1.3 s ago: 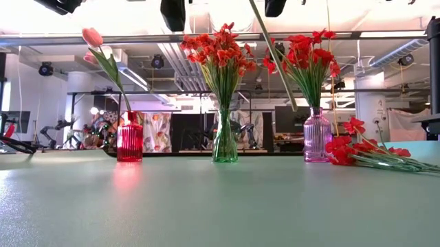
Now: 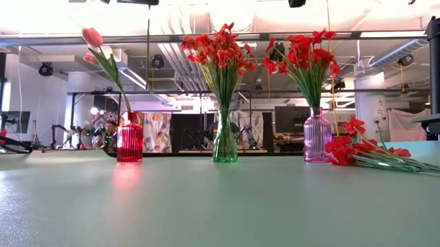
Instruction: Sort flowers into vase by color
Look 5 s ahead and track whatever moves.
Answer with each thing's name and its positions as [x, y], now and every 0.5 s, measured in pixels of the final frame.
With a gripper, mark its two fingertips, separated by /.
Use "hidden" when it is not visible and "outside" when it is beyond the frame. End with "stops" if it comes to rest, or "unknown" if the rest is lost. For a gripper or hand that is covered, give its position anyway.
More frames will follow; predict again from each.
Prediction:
pink tulip: [148, 27] [147, 34] [145, 41] [143, 48] [139, 49] [136, 51] [136, 57] [136, 62] [135, 80] stops
robot's left gripper: [158, 2]/[158, 2] [149, 19]/[149, 19] [150, 37]/[150, 37] [150, 43]/[150, 43] [141, 37]/[141, 37] [141, 43]/[141, 43] [142, 45]/[142, 45] [144, 49]/[144, 49] [141, 50]/[145, 48] [139, 49]/[147, 45] [136, 45]/[147, 39]

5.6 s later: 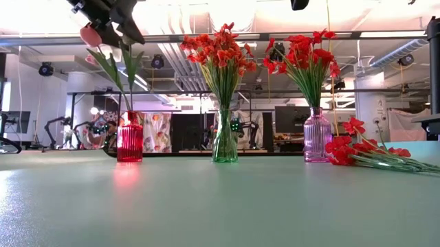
red flower bunch: [380, 154] [380, 154] [380, 154] [380, 154] [380, 154] [380, 154] [380, 154] [380, 154] [380, 154] [375, 145] [362, 122]
robot's left gripper: [132, 50]/[145, 44] [133, 39]/[146, 32] [147, 3]/outside outside outside [69, 23]/outside [136, 83]/[115, 66] [166, 103]/[162, 98] [202, 111]/[214, 109] [200, 120]/[214, 122] [202, 117]/[217, 117]
robot's right gripper: outside outside outside [310, 2]/[309, 32] [396, 81]/[404, 97] [410, 111]/[421, 116] [379, 119]/[392, 122] [384, 138]/[399, 139] [377, 147]/[410, 148] [376, 175]/[409, 171] [394, 172]/[407, 171]

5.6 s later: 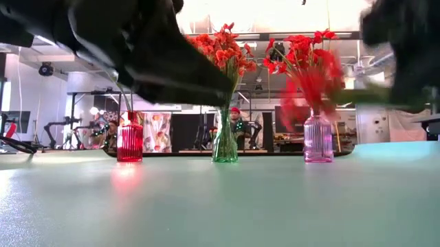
red flower bunch: [347, 95] [321, 45] [304, 6] [318, 7] [317, 9] [327, 24] [321, 34] stops
robot's left gripper: [222, 104]/[231, 90] [243, 66]/[259, 43] [250, 66]/[271, 54] [261, 76]/[291, 73] [275, 90]/[305, 87] [291, 106]/[320, 105] [295, 105]/[322, 106] [299, 101]/[323, 102] [299, 104]/[322, 104] [300, 119]/[323, 118] [307, 126]/[331, 126]
robot's right gripper: [397, 109]/[398, 110] outside outside outside outside [322, 27]/[322, 27] [318, 34]/[318, 34] stops

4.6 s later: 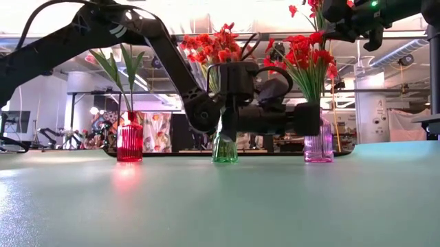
robot's left gripper: [300, 121]/[323, 120] [308, 127]/[331, 126] [304, 129]/[331, 130] [306, 123]/[334, 122] [308, 128]/[336, 128] stops

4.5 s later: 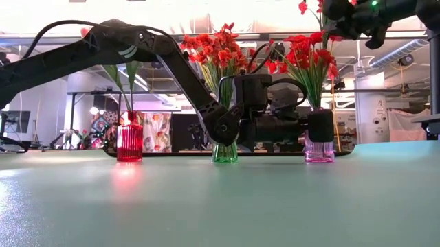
red flower bunch: [325, 32] [321, 41] [317, 51] [313, 60] [316, 59] [318, 58] [321, 60] [323, 62] [321, 69] [317, 74] [316, 75]
robot's right gripper: [322, 30]/[322, 30] [321, 38]/[322, 38] [314, 47]/[315, 47] [309, 60]/[309, 60] [306, 60]/[312, 62] [307, 57]/[315, 60] [309, 70]/[316, 72] [313, 73]/[313, 74] [313, 82]/[314, 82] [310, 94]/[311, 94] [310, 91]/[314, 92]

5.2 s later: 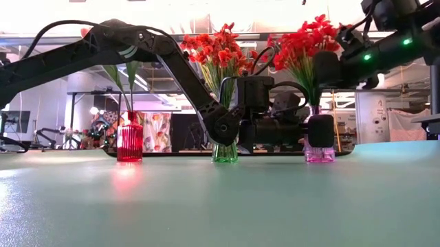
robot's left gripper: [309, 132]/[334, 132] [309, 132]/[334, 132] [309, 132]/[334, 131] [309, 129]/[334, 128] [307, 131]/[333, 131] [306, 131]/[335, 130] [309, 137]/[339, 138] [311, 124]/[343, 130] [304, 118]/[337, 132] [281, 84]/[315, 95] [245, 37]/[268, 31]
robot's right gripper: [308, 87]/[316, 88] [310, 75]/[320, 78] [316, 64]/[325, 68] [323, 63]/[331, 67] [322, 62]/[330, 67] [328, 60]/[339, 69] [335, 61]/[345, 71] [336, 62]/[346, 72] [341, 64]/[348, 75] [343, 66]/[348, 74] [344, 66]/[347, 74]

